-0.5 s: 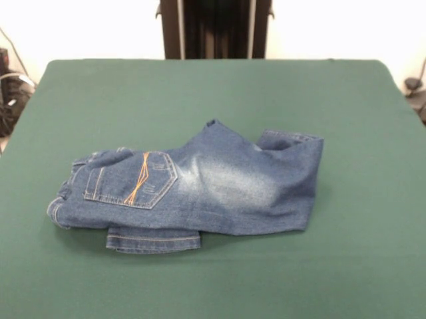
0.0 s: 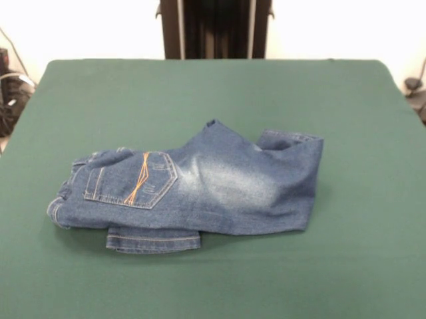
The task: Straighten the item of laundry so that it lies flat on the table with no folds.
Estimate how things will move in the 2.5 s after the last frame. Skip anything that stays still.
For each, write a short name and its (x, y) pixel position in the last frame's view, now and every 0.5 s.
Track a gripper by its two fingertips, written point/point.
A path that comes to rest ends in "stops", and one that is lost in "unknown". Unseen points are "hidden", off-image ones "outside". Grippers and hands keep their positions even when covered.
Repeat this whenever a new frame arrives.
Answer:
gripper: outside outside outside (168, 43)/(140, 33) (175, 71)/(149, 61) (174, 76)/(148, 66)

